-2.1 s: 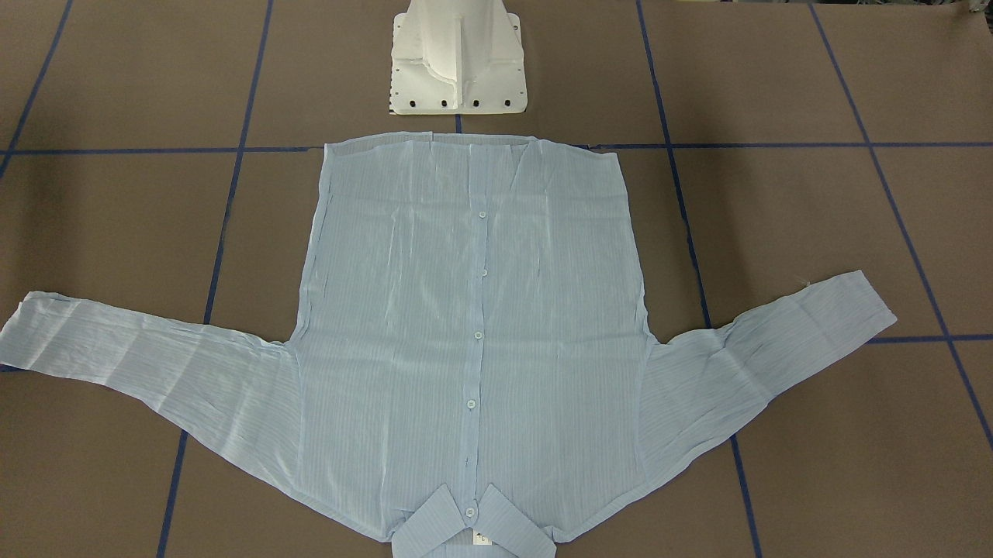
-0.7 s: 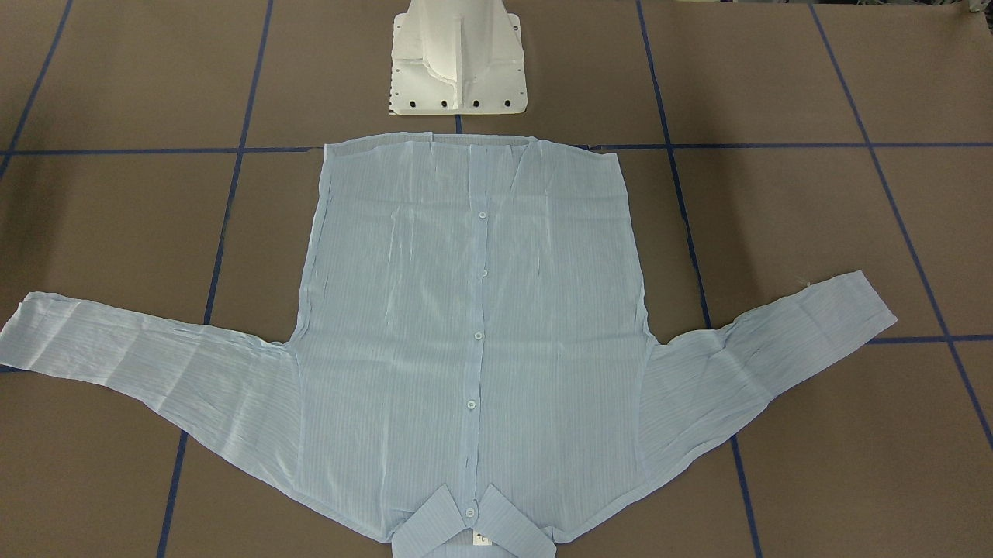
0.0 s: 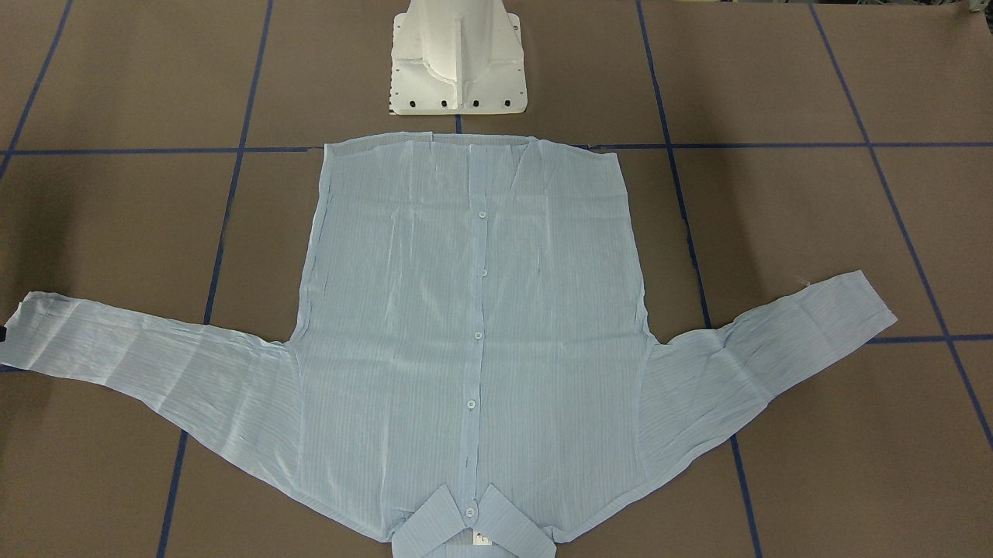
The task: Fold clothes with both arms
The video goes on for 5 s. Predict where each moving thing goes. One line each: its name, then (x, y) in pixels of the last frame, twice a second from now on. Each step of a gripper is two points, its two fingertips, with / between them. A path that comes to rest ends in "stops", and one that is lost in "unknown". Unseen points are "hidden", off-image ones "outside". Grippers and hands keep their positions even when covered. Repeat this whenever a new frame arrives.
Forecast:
light blue button-up shirt: (462, 343) (462, 343) (462, 343) (462, 343) (462, 343) (465, 343) (472, 343) (480, 343) (489, 341) (498, 340) (500, 339)
robot's right gripper: (3, 337)/outside (14, 347)/outside (14, 345)/outside (13, 342)/outside outside (8, 352)/(7, 352) (26, 346)/(26, 346) (161, 344)/(161, 344) (344, 337)/(343, 337) (492, 364)/(492, 364) (541, 375)/(541, 375)

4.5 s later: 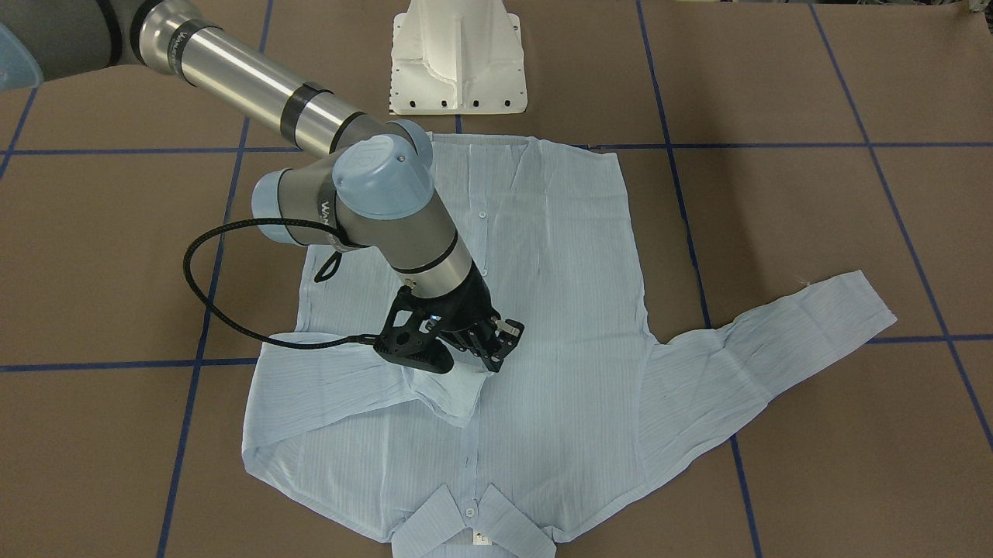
robot's left gripper: outside outside outside outside outside/(990, 208) (974, 255)/(923, 245) (901, 265)/(860, 265) (893, 268)/(854, 270) (873, 269)/(835, 270) (866, 269)/(828, 271) (853, 271)/(833, 273)
robot's right gripper: (496, 366)/(496, 366) (543, 375)/(543, 375) (575, 371)/(574, 371) (596, 366)/(580, 363) (637, 346)/(580, 333) (550, 356)/(496, 342) (443, 381)/(391, 369) (422, 375)/(371, 364) (419, 370)/(368, 360) stops

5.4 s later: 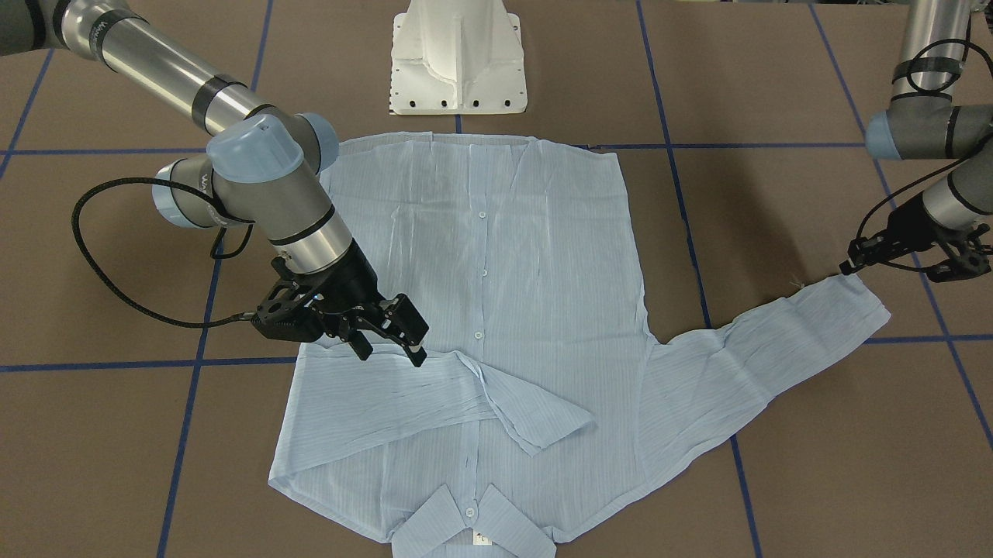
light blue button-up shirt: (503, 338) (501, 338) (492, 338) (483, 338) (473, 338) stops
robot's left gripper: (843, 271)/(841, 272) (806, 280)/(806, 280) (581, 304)/(581, 304) (384, 316)/(383, 316) (370, 291)/(323, 294) (434, 244)/(381, 239) (518, 206)/(470, 191) (546, 199)/(496, 186) (556, 203)/(506, 191) (564, 210)/(515, 199) (567, 214)/(518, 204)
robot's right gripper: (420, 363)/(371, 358) (402, 370)/(352, 365) (312, 398)/(260, 393) (242, 405)/(190, 400) (241, 395)/(189, 391) (305, 312)/(259, 311) (350, 214)/(304, 203) (364, 178)/(324, 163) (364, 166)/(325, 151) (350, 149)/(311, 132) (348, 145)/(313, 129)

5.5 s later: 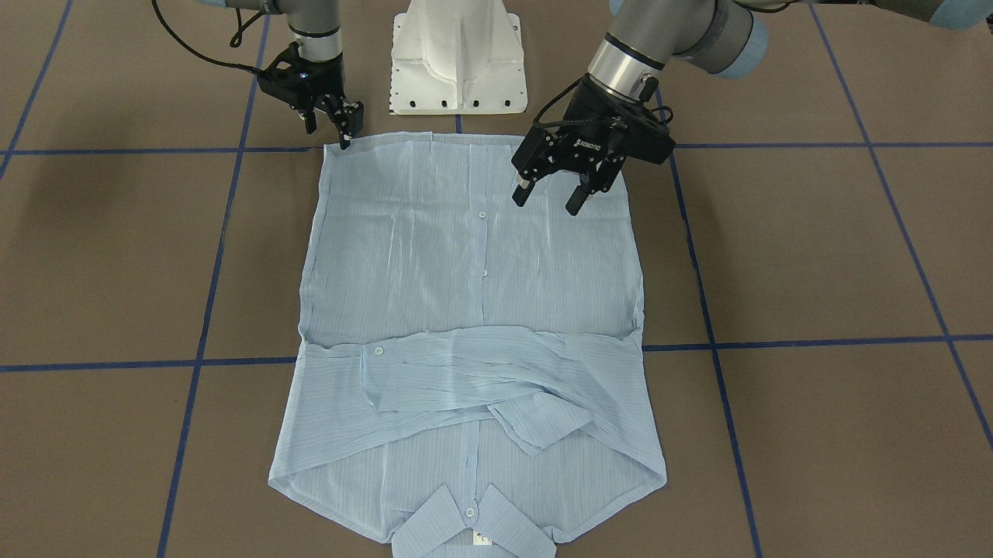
robot's left gripper: (567, 215)/(518, 206) (568, 215)/(519, 206) (567, 215)/(518, 206) (567, 215)/(518, 206) (570, 204)/(523, 196) (613, 172)/(570, 172) (613, 146)/(574, 153) (618, 152)/(581, 160) (621, 159)/(588, 167) stops
robot's right gripper: (346, 149)/(313, 134) (344, 153)/(314, 140) (343, 155)/(316, 144) (332, 152)/(329, 151) (337, 144)/(337, 143) stops

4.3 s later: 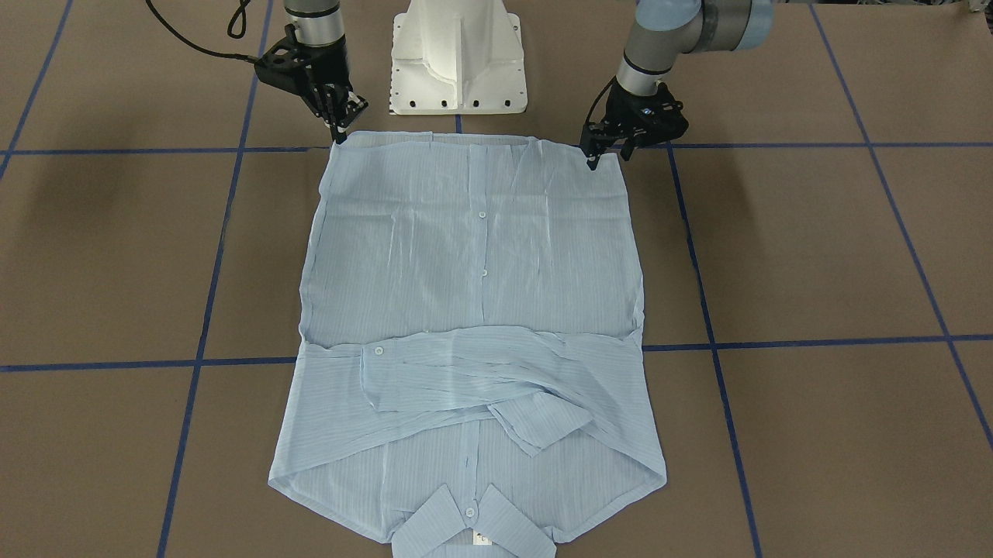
light blue button-up shirt: (472, 338) (472, 338) (472, 338) (472, 338) (469, 336) (468, 329) (468, 320) (467, 315) (470, 340) (472, 361) (474, 371)
robot's left gripper: (622, 160)/(590, 168) (618, 160)/(592, 167) (617, 158)/(592, 165) (609, 161)/(600, 164) (590, 139)/(590, 139) (566, 98)/(566, 98) (568, 93)/(568, 93) (575, 109)/(575, 109) (613, 169)/(613, 169) (660, 258)/(660, 258) (664, 314)/(664, 314)
robot's right gripper: (341, 144)/(341, 144) (341, 144)/(341, 144) (341, 144)/(340, 144) (340, 145)/(340, 145) (338, 146)/(338, 146) (322, 119)/(322, 119) (309, 92)/(309, 92) (316, 97)/(316, 97) (335, 161)/(335, 161) (298, 256)/(298, 256) (294, 362)/(294, 362)

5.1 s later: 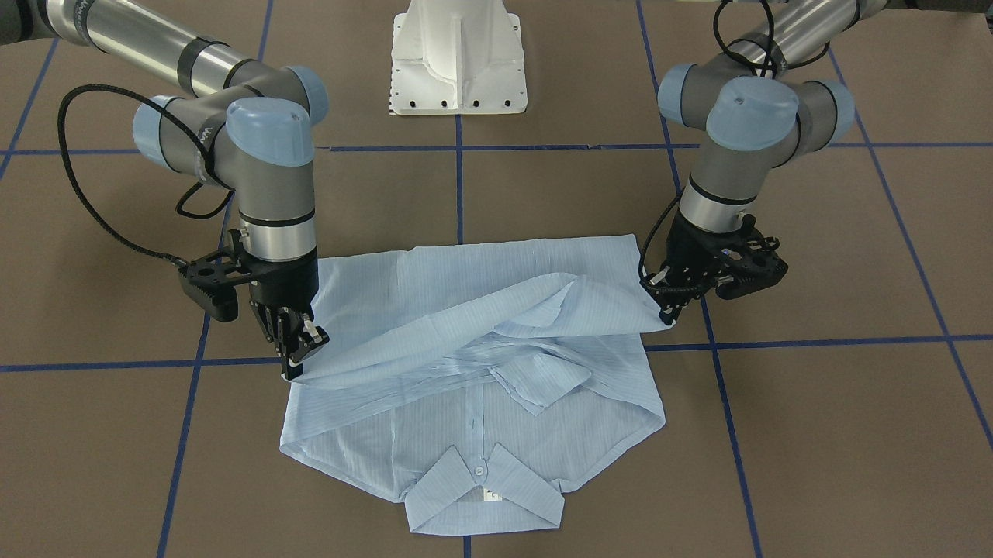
light blue button-up shirt: (475, 372) (475, 376) (475, 381) (474, 383) (474, 384) (473, 384) (473, 384) (473, 384) (466, 369) (457, 351) (448, 333)
robot's left gripper: (666, 322)/(666, 322) (666, 365)/(666, 365) (664, 389)/(664, 389) (668, 393)/(668, 393) (681, 394)/(662, 400) (692, 398)/(669, 405) stops
robot's right gripper: (294, 376)/(294, 376) (298, 430)/(298, 429) (277, 450)/(277, 450) (267, 454)/(267, 454) (291, 458)/(284, 451) (314, 406)/(279, 380) (311, 317)/(274, 298) (316, 304)/(280, 286) (307, 302)/(291, 293) (306, 287)/(306, 287) (303, 207)/(303, 207)

